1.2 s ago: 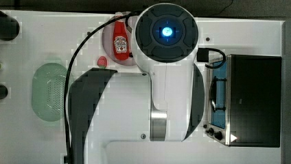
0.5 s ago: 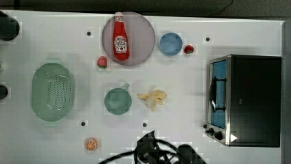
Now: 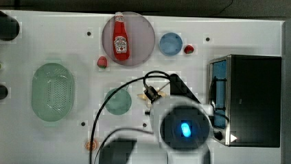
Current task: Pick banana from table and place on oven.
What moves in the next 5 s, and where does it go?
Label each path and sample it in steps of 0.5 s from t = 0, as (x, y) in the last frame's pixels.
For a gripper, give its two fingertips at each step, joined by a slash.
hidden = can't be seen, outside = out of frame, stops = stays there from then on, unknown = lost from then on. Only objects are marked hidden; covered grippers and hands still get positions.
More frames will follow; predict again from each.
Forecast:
peeled yellow banana: (153, 99) (153, 99) hidden hidden hidden hidden (176, 90) (214, 100) (235, 104) hidden hidden
gripper: (172, 118)/(154, 96) (161, 107)/(147, 92) (161, 101)/(148, 86) (157, 107)/(148, 96) (153, 99)/(148, 94) (157, 95)/(151, 88) (177, 95)/(170, 86) (214, 105)/(208, 95) (251, 108)/(243, 100) (263, 102)/(255, 94) (275, 107)/(257, 91)

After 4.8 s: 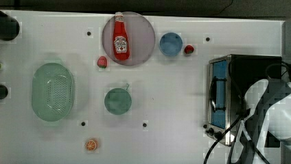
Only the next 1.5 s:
gripper: (271, 105)/(256, 93) (270, 108)/(250, 92) (272, 118)/(245, 100) (210, 123)/(180, 98)

